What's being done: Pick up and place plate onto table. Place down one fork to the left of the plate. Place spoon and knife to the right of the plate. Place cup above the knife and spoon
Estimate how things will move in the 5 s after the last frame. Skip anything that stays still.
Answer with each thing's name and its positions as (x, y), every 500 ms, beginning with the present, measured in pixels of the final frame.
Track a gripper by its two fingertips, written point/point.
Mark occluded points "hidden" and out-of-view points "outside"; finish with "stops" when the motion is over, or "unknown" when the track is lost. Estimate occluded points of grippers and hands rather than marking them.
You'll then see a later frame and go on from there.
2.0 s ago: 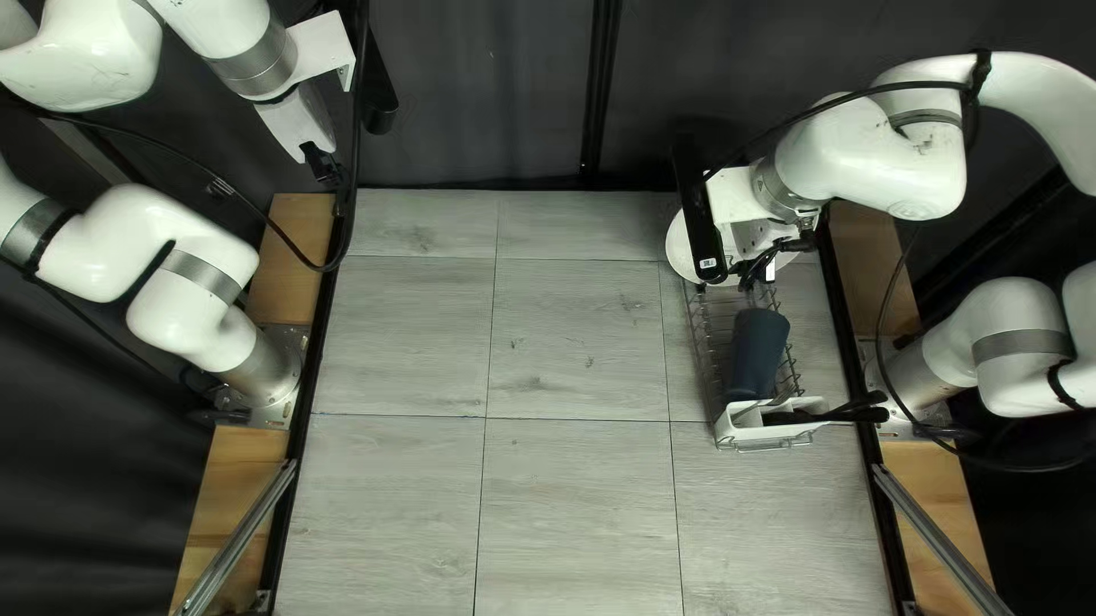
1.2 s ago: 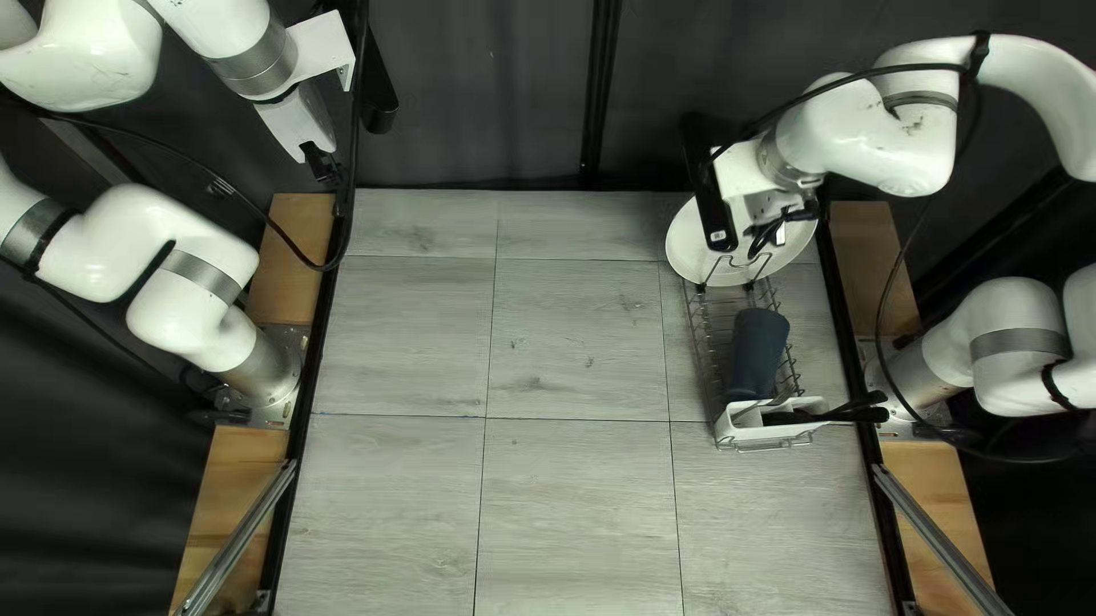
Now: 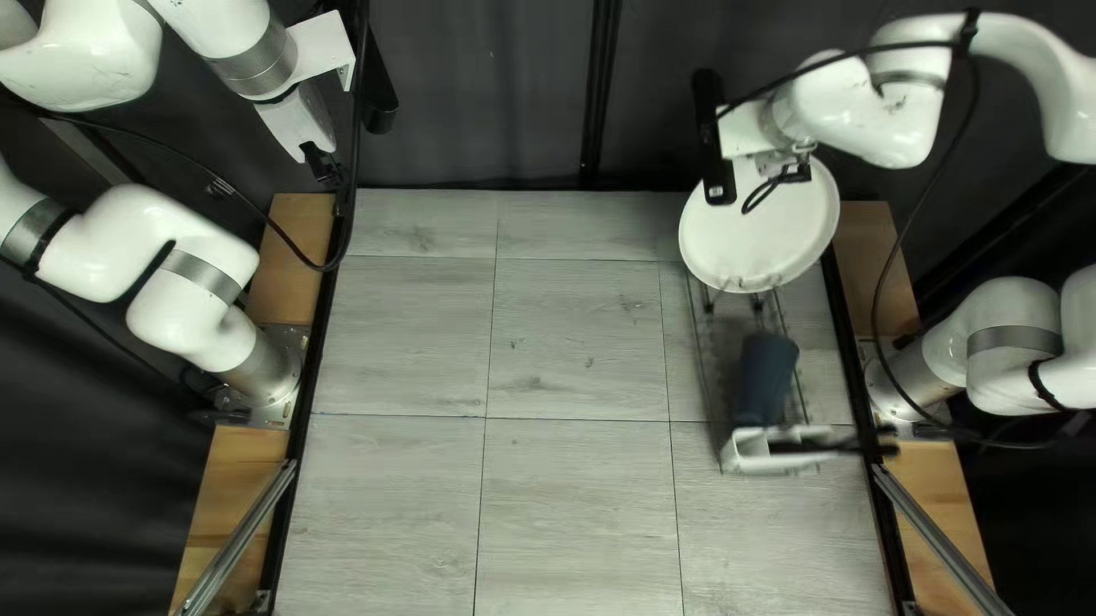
white plate: (759, 221) (741, 173) (679, 253) (618, 333) (565, 396) (539, 429) stops
black knife: (827, 448) (836, 472) stops
black spoon: (839, 443) (848, 465) stops
silver fork: (771, 429) (778, 452) stops
right gripper: (779, 178)/(778, 169) (761, 116)/(759, 107) (694, 189)/(692, 181) (626, 263)/(626, 254) (572, 323)/(572, 314) (548, 359)/(548, 351) (541, 360)/(541, 350) (561, 342)/(563, 323) (622, 323)/(623, 303) (695, 343)/(695, 318) (773, 414)/(771, 387)

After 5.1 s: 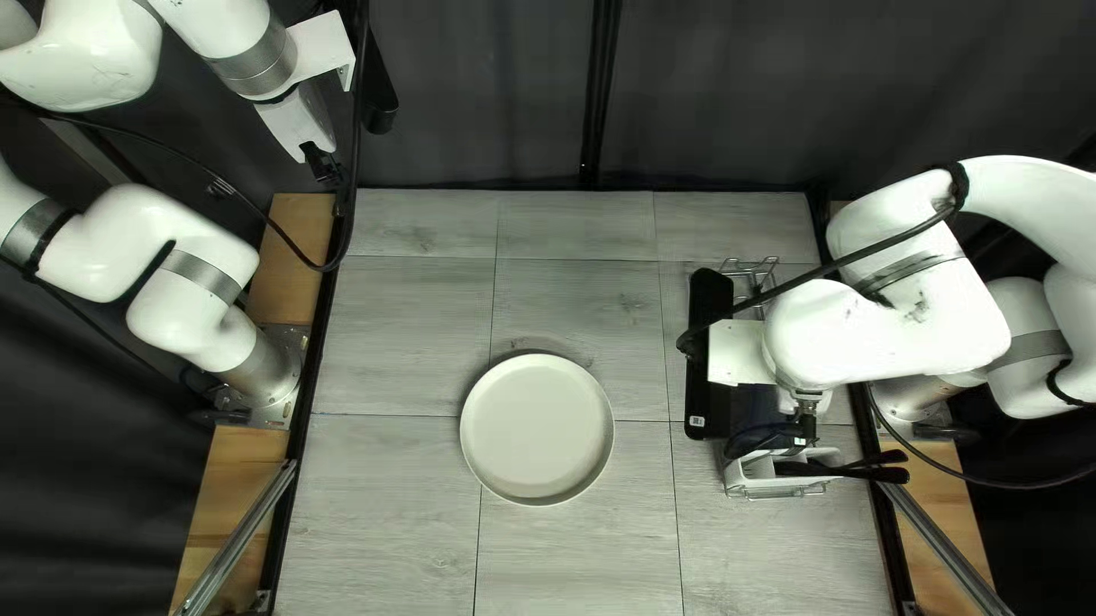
right gripper: (791, 431)/(789, 404) (823, 457)/(821, 429) (848, 496)/(844, 465) (862, 500)/(858, 469) (868, 496)/(865, 467) (863, 487)/(861, 468) (860, 476)/(860, 469) (883, 469)/(884, 462) (896, 453)/(899, 446) (850, 445)/(853, 439) (803, 436)/(808, 431)

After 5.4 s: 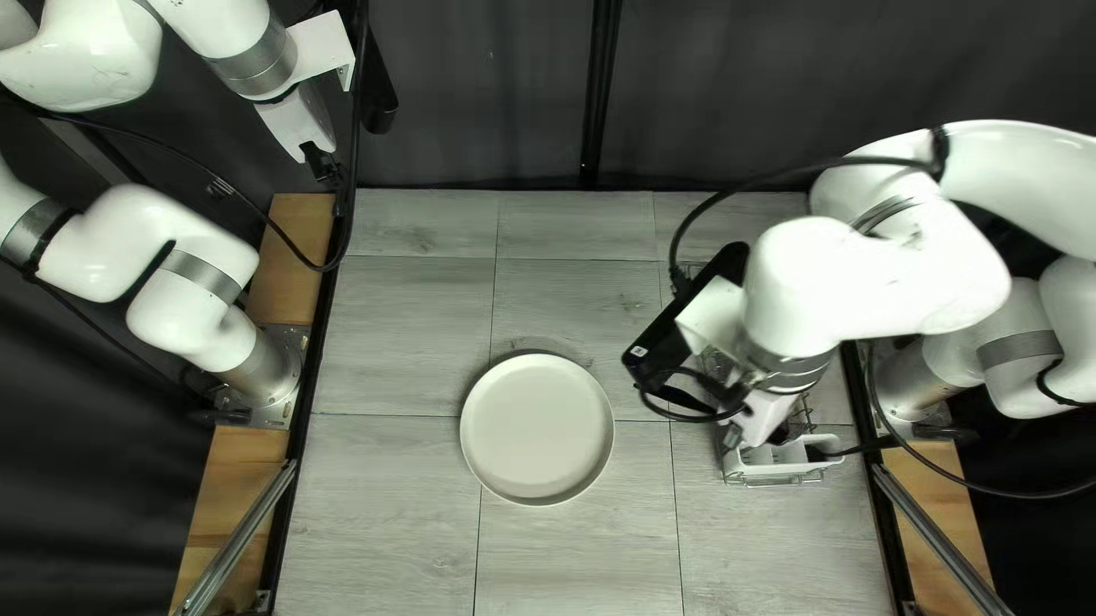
black knife: (740, 380) (688, 400) (666, 398) hidden hidden (637, 429) stops
right gripper: (765, 429)/(772, 424) (696, 458)/(705, 457) (669, 456)/(678, 454) (655, 454)/(664, 453) (647, 458)/(655, 458) (638, 466)/(647, 466) (628, 472)/(645, 472) (638, 472)/(661, 469) (662, 469)/(687, 461) (733, 466)/(756, 453) (805, 463)/(825, 444)

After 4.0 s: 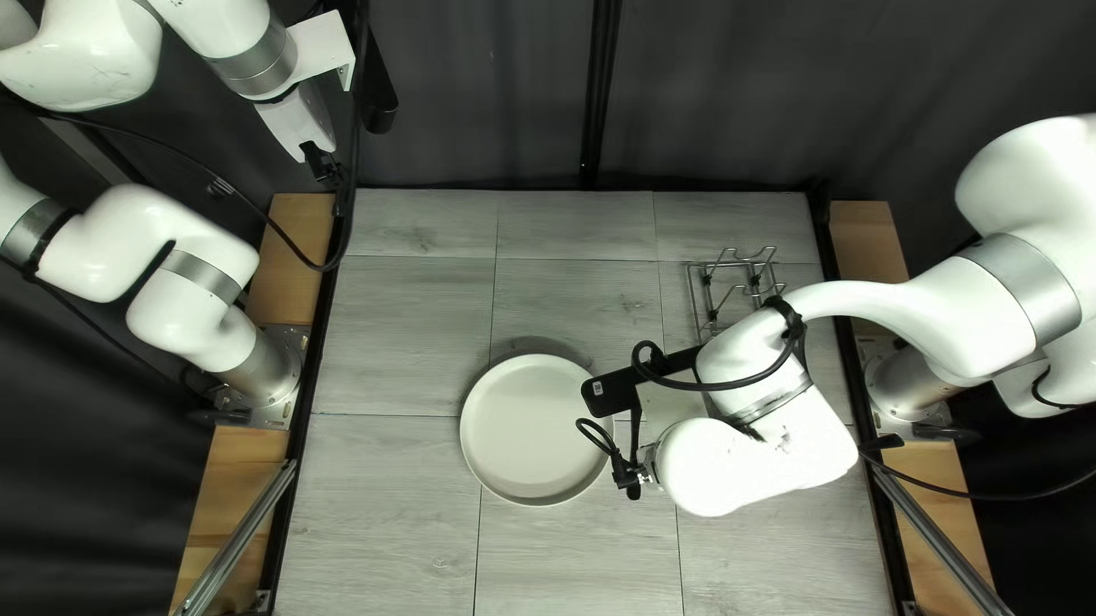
black spoon: (844, 452) (844, 452) (844, 452) (844, 452) (844, 452) (859, 443) (826, 433) (772, 424) (718, 415) (655, 430) (607, 455)
silver fork: hidden hidden hidden (776, 438) (776, 438) (790, 421) hidden hidden hidden hidden (796, 414)
wire dish rack with cutlery holder: (753, 370) (753, 370) (753, 370) (753, 370) (753, 370) (783, 357) (795, 352) stops
dark blue cup: hidden hidden hidden (767, 387) (767, 387) (790, 372) (800, 366) (800, 366) (800, 366) hidden (800, 366)
right gripper: (656, 469)/(682, 462) (727, 466)/(750, 454) (799, 463)/(819, 445) (871, 460)/(888, 437) (880, 451)/(888, 440) (898, 456)/(903, 449) (860, 456)/(866, 450) (800, 453)/(806, 447) (739, 449)/(745, 444) (661, 467)/(669, 465) (604, 491)/(612, 491)

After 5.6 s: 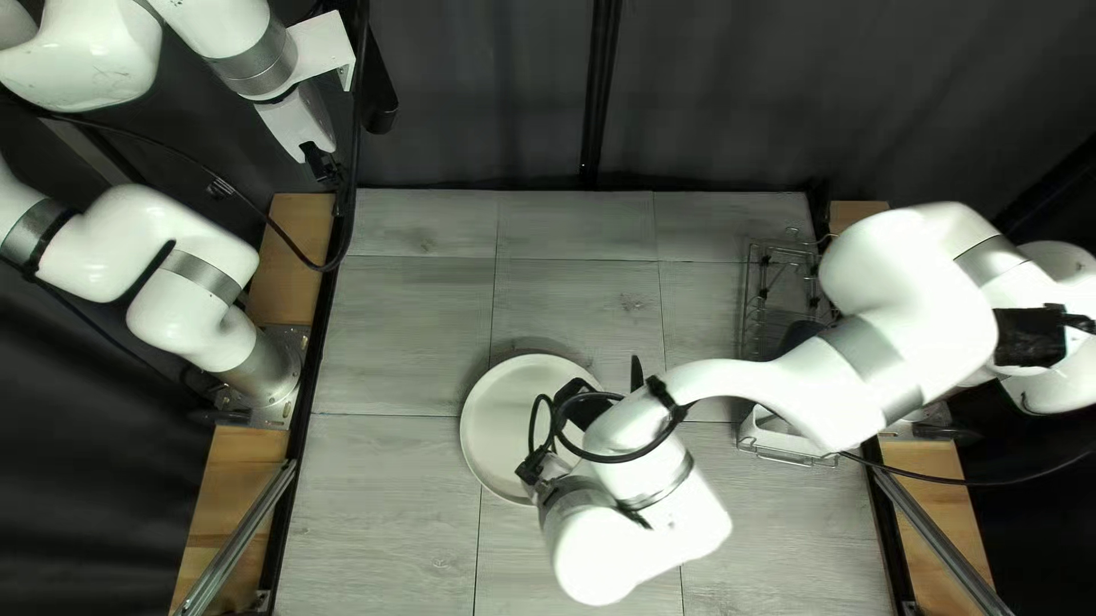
right gripper: (558, 508)/(567, 510) (542, 510)/(551, 512) (550, 515)/(572, 524) (641, 484)/(665, 492) (770, 454)/(792, 464) (828, 462)/(848, 475) (821, 439)/(840, 453) (818, 427)/(834, 441) (817, 423)/(832, 436) (821, 424)/(829, 432) (860, 397)/(867, 402)

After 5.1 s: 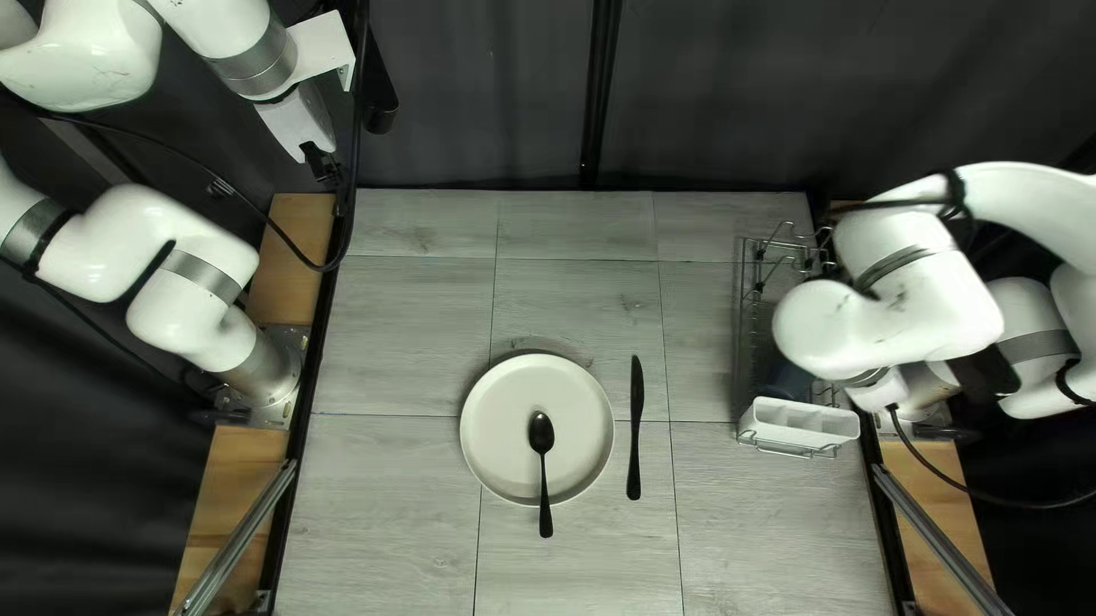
silver fork: hidden hidden (726, 383) (634, 431) (582, 455) (541, 448) (519, 431) (509, 419) stops
right gripper: (866, 392)/(873, 397) (858, 386)/(864, 392) (765, 376)/(767, 385) (668, 421)/(672, 429) (611, 447)/(615, 455) (569, 437)/(572, 445) (543, 418)/(548, 424) (535, 398)/(541, 408) (535, 376)/(544, 395) (541, 372)/(551, 396) (550, 388)/(560, 412)

